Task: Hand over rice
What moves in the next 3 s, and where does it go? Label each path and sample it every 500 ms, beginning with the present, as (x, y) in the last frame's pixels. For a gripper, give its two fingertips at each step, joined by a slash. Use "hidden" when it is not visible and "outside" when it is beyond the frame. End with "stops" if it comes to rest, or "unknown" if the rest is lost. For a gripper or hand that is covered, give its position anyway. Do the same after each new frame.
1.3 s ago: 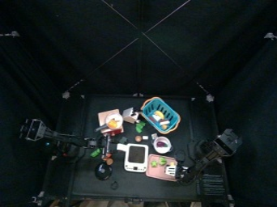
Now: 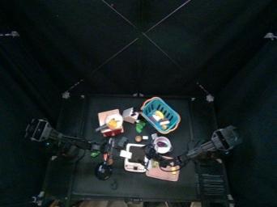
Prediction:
robot's right gripper: (135, 161)/(137, 150) (129, 160)/(132, 149) (127, 161)/(129, 150) stops

